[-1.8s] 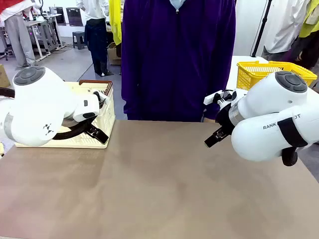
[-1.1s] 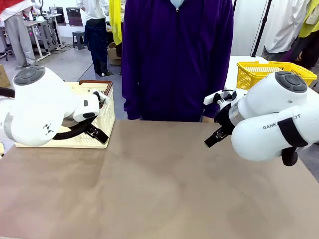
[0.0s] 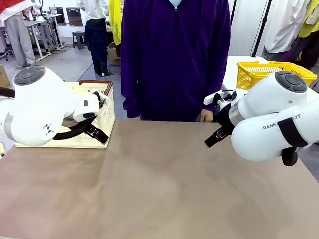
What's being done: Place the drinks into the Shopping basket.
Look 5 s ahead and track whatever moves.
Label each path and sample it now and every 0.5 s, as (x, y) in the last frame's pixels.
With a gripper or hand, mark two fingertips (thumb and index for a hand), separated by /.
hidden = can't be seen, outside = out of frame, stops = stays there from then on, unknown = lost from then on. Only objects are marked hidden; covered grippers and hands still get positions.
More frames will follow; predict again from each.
blue Pocari Sweat can: hidden hidden hidden hidden (280, 53) (244, 76) (206, 101) (201, 121) (254, 159) (265, 169) (265, 169)
hand on the left: (140, 127)/(136, 134) (141, 128)/(137, 135) outside outside (151, 121)/(148, 129) (172, 107)/(173, 115) (186, 102)/(191, 112) (198, 116)/(206, 130) (249, 152)/(257, 170) (237, 155)/(243, 172) (159, 114)/(159, 118)
hand on the right: (201, 121)/(206, 125) (202, 121)/(207, 123) (242, 75)/(243, 83) (261, 75)/(268, 77) (275, 59)/(287, 50) (243, 67)/(254, 64) (211, 95)/(220, 101) (204, 115)/(208, 119) (209, 107)/(211, 111) outside (194, 124)/(198, 130)
robot's left gripper: (104, 142)/(88, 132) (114, 153)/(98, 146) (74, 106)/(72, 117) outside outside stops
robot's right gripper: (223, 133)/(207, 144) (217, 147)/(200, 154) (259, 126)/(250, 108) outside outside outside outside outside outside outside outside

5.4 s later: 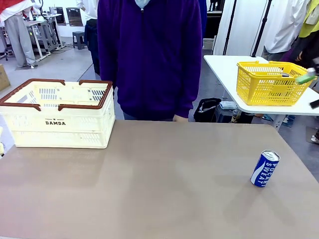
blue Pocari Sweat can: (265, 169) (265, 169) (265, 169) (265, 169) (265, 169) (265, 169) (264, 169) (264, 172) (279, 161) (299, 139) (278, 142)
green soda can: hidden hidden hidden hidden hidden hidden (294, 47) (193, 89) (160, 104) (141, 149) (116, 182)
hand on the left: outside outside outside outside outside outside (162, 114)/(162, 120) (180, 84)/(181, 92) (163, 100)/(161, 111) (152, 148)/(132, 148) (122, 188)/(103, 177)
hand on the right: (173, 123)/(177, 130) (189, 119)/(192, 122) (202, 110)/(203, 115) (226, 99)/(229, 101) (249, 87)/(256, 88) (273, 76)/(282, 75) (294, 41)/(298, 30) (189, 78)/(199, 85) (179, 89)/(182, 99) (206, 120)/(209, 123) (205, 121)/(209, 123)
robot's right gripper: (308, 106)/(295, 84) (305, 118)/(277, 117) (305, 119)/(278, 118) (297, 145)/(271, 142) (283, 155)/(259, 152) (274, 160)/(250, 158) (273, 162)/(250, 160) (272, 167)/(257, 166) (289, 162)/(272, 159) (316, 136)/(295, 130) (275, 132)/(257, 128)

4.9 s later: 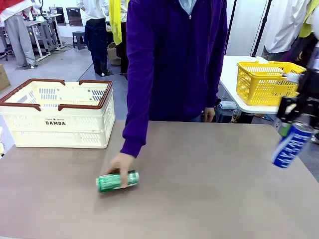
blue Pocari Sweat can: (292, 145) (220, 132) (312, 157) (288, 153) (250, 143) (246, 140) (216, 137) (186, 134) (168, 142) (156, 157) (159, 158)
green soda can: (118, 181) (109, 184) (109, 187) stops
hand on the left: (124, 187)/(105, 177) (115, 191)/(97, 176) (119, 192)/(95, 179) (122, 190)/(95, 179) (140, 156)/(123, 152) (159, 112)/(156, 116) (142, 117)/(140, 121) (126, 121)/(123, 126) (121, 123)/(118, 129) (125, 124)/(122, 131) (143, 125)/(140, 132)
hand on the right: (205, 121)/(209, 123) (204, 120)/(208, 123) (205, 121)/(208, 123) (205, 120)/(208, 123) (202, 121)/(206, 124) (199, 122)/(203, 126) outside outside outside (190, 121)/(193, 126) (202, 122)/(205, 127)
robot's right gripper: (297, 138)/(278, 134) (233, 129)/(216, 126) outside/(312, 143) (313, 153)/(293, 143) (238, 137)/(220, 133) (298, 146)/(278, 136) (292, 148)/(273, 139) (205, 128)/(188, 123) (166, 142)/(151, 141) (162, 150)/(148, 152) (166, 144)/(146, 147)

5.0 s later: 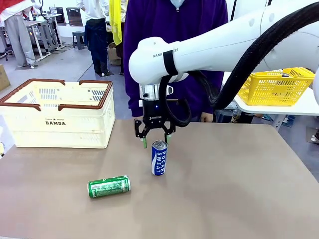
hand on the left: (143, 125)/(140, 132) (155, 122)/(151, 130) (150, 121)/(147, 129) (148, 123)/(144, 131) (145, 125)/(142, 132) outside outside outside outside (143, 126)/(139, 132) outside
hand on the right: (202, 122)/(205, 127) (213, 125)/(217, 131) (209, 127)/(212, 133) (206, 127)/(210, 133) (204, 126)/(207, 132) (203, 126)/(206, 132) (202, 125)/(206, 131) (201, 124)/(205, 131) stops
robot's left gripper: outside outside outside outside outside outside (112, 75)/(97, 100) (168, 107)/(144, 121) (165, 105)/(142, 120) (161, 122)/(138, 131) (170, 140)/(146, 144)
robot's right gripper: (166, 144)/(146, 147) (186, 123)/(160, 124) (288, 120)/(262, 100) outside outside outside stops

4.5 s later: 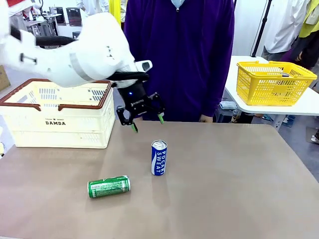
blue Pocari Sweat can: (159, 158) (159, 158) (159, 158) (159, 158) (159, 158) (159, 157) (159, 153) (141, 114) (116, 91) (88, 73) (65, 63)
hand on the right: (199, 123)/(204, 129) (200, 123)/(204, 130) (200, 123)/(204, 130) (200, 123)/(204, 130) (200, 123)/(204, 130) (200, 123)/(204, 130) (200, 123)/(204, 130) (202, 123)/(206, 129) (206, 120)/(209, 126) (211, 117)/(212, 122) (226, 104)/(226, 109)
robot's left gripper: (161, 122)/(138, 131) (170, 140)/(146, 144) (169, 151)/(146, 153) (171, 155)/(147, 156) (171, 155)/(150, 156) (168, 156)/(153, 157) (166, 149)/(151, 151) (150, 107)/(133, 106) (149, 110)/(132, 108) (125, 70)/(109, 70) (67, 66)/(55, 64)

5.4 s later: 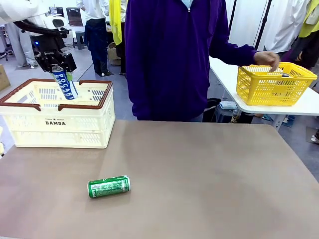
blue Pocari Sweat can: (65, 83) (70, 91) (74, 100) (78, 110) (82, 119) stops
blue Pocari Sweat can: (282, 86) (282, 86) (282, 86) (280, 85) (281, 67) (263, 55) (211, 76) (184, 85) (172, 85) (168, 77) (167, 67)
hand on the left: outside outside outside outside outside outside (149, 126)/(145, 133) (158, 119)/(152, 122) (168, 82)/(177, 96) (166, 76)/(175, 88) (163, 66)/(172, 77)
hand on the right: (268, 64)/(272, 71) (278, 72)/(284, 73) (282, 76)/(291, 75) (279, 77)/(288, 76) (282, 62)/(291, 59) (269, 51)/(274, 48) (209, 70)/(214, 73) (178, 82)/(183, 84) (167, 81)/(176, 84) (165, 67)/(164, 72) (164, 60)/(159, 64)
robot's left gripper: (70, 81)/(59, 81) (71, 83)/(60, 82) (80, 105)/(70, 102) (81, 110)/(72, 108) (84, 107)/(70, 104) (80, 84)/(66, 84) (39, 43)/(37, 57) outside/(7, 66) (2, 39)/(13, 58) (2, 40)/(13, 60) (10, 39)/(14, 58)

